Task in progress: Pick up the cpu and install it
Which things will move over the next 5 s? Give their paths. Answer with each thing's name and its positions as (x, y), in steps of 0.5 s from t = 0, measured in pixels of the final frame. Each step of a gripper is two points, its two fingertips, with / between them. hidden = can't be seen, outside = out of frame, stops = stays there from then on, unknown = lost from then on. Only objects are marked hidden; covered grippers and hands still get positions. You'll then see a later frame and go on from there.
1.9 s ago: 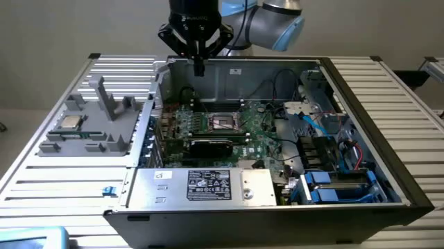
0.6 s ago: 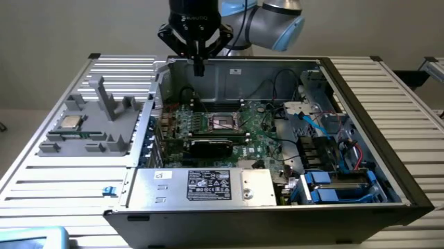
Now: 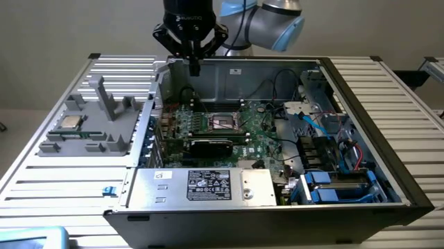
gripper: (196, 74)/(195, 74) (187, 74)/(186, 74) (176, 74)/(176, 74) (164, 74)/(164, 74) (153, 75)/(152, 74) (141, 75)/(141, 75) (130, 75)/(130, 75) (118, 75)/(118, 75) (106, 75)/(106, 75) (94, 75)/(94, 75) (83, 76)/(83, 76)

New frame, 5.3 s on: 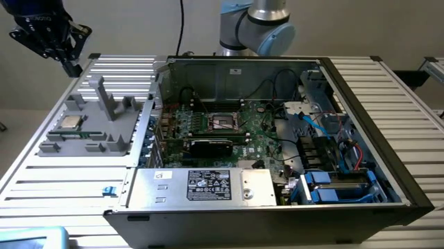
gripper: (77, 75)/(76, 75) (67, 73)/(67, 73) (58, 72)/(58, 72) (52, 69)/(52, 69) (51, 66)/(51, 66) (43, 65)/(42, 65) (36, 64)/(35, 64) stops

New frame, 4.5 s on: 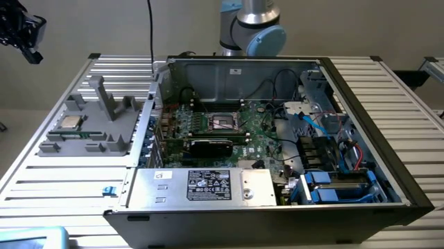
gripper: (37, 62)/(37, 62) (37, 62)/(36, 62) (37, 62)/(36, 62) (42, 62)/(32, 62) (45, 62)/(27, 61) (46, 61)/(26, 61) (49, 61)/(22, 60) (50, 60)/(19, 58) (50, 60)/(18, 59) (49, 61)/(16, 60) (49, 63)/(15, 62)

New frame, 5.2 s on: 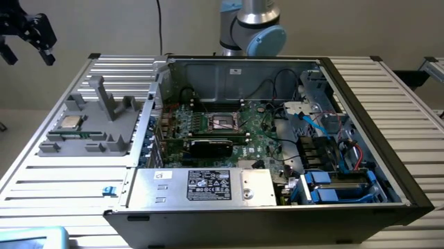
gripper: (49, 64)/(16, 63) (50, 66)/(16, 66) (50, 69)/(17, 68) (47, 71)/(14, 71) (47, 73)/(14, 72) (48, 76)/(16, 76) (50, 79)/(18, 79) (53, 82)/(21, 82) (56, 85)/(25, 85) (58, 88)/(27, 88) (60, 91)/(30, 91)

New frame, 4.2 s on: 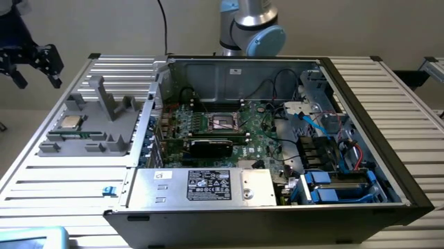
gripper: (57, 87)/(26, 87) (59, 90)/(28, 90) (61, 93)/(31, 93) (64, 95)/(34, 96) (66, 98)/(37, 98) (67, 98)/(38, 99) (69, 101)/(40, 102) (71, 104)/(43, 105) (73, 106)/(45, 107) (75, 108)/(47, 109) (76, 112)/(48, 112)

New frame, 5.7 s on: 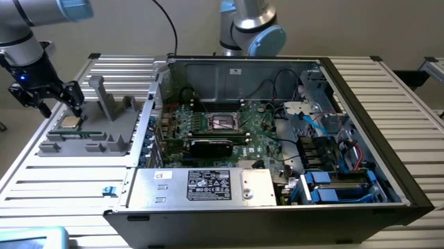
gripper: (78, 115)/(50, 116) (79, 117)/(52, 118) (80, 118)/(53, 118) (80, 118)/(53, 118) (80, 118)/(54, 118) (81, 119)/(54, 119) (82, 120)/(56, 120) (82, 121)/(56, 121) stops

